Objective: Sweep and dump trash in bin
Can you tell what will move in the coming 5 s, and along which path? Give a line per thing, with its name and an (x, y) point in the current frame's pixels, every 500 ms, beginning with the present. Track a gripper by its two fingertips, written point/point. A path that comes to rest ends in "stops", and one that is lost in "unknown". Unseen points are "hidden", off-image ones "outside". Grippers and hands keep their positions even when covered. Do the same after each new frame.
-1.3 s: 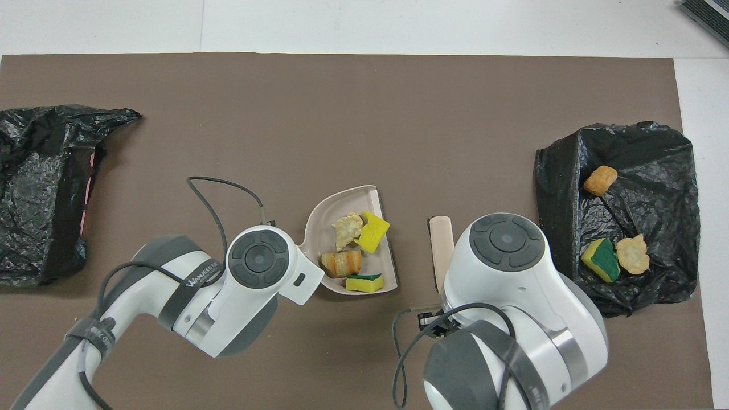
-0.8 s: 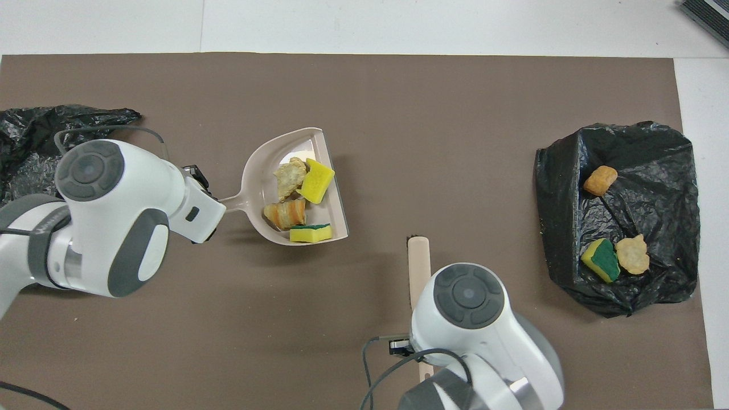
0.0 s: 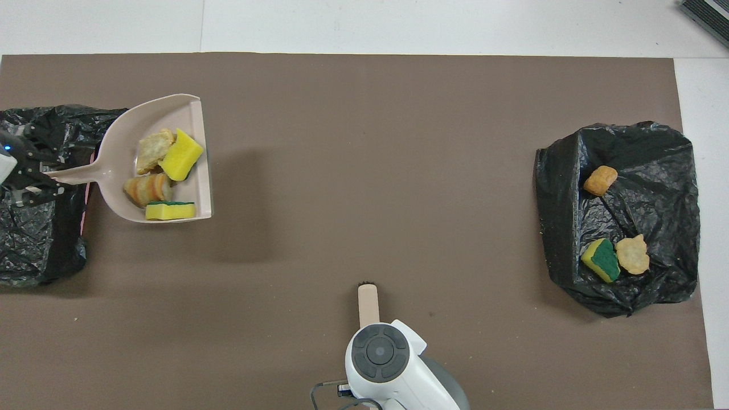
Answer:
beige dustpan: (148, 161) (30, 178) (6, 181) (1, 188) hidden (8, 166) (35, 165) (78, 162) (174, 155) (275, 160) (320, 168)
yellow sponge piece: (180, 155) (58, 174) (6, 174) (18, 179) (38, 186) (38, 186) hidden (38, 186) hidden (38, 186) (38, 186)
yellow and green sponge piece: (170, 211) (46, 229) (3, 228) hidden (21, 218) (22, 218) (22, 218) (22, 218) hidden (22, 218) (22, 218)
pale food scrap: (154, 149) (30, 167) hidden hidden (7, 179) hidden hidden hidden hidden (3, 182) (3, 182)
brown bread piece: (147, 189) (23, 207) hidden hidden (5, 210) hidden (5, 210) (5, 210) hidden (5, 210) (5, 210)
robot's left gripper: (5, 189)/(5, 173) outside outside outside outside outside outside (44, 203)/(34, 187) (156, 213)/(143, 201) (247, 231)/(233, 223) (312, 227)/(297, 223)
robot's right gripper: (380, 392)/(367, 394) (379, 388)/(366, 389) (384, 385)/(359, 387) (377, 346)/(332, 354) (433, 260)/(392, 277) (499, 205)/(458, 221) (575, 195)/(528, 211) (685, 176)/(625, 185) outside/(668, 191) outside/(682, 192) outside/(686, 192)

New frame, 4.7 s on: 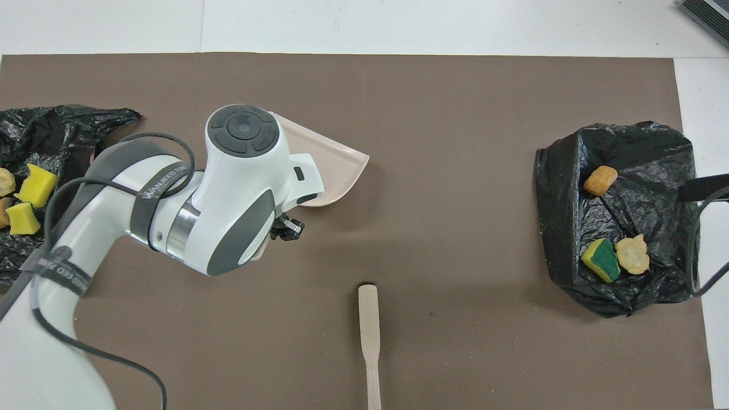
beige dustpan: (305, 167) (330, 169) (362, 173) (371, 185) stops
robot's left gripper: (278, 232)/(263, 225) (328, 223)/(313, 220) (361, 231)/(346, 230) (374, 238)/(357, 237) (360, 205)/(316, 208) (284, 159)/(238, 165) (197, 142)/(148, 141) (108, 158)/(54, 152) (162, 165)/(107, 161) (109, 174)/(49, 167) (92, 190)/(30, 183)
robot's right gripper: outside/(686, 192) outside/(687, 191) outside/(677, 204) outside/(675, 204) outside/(676, 204) outside/(676, 204) outside/(676, 204) outside/(675, 204) stops

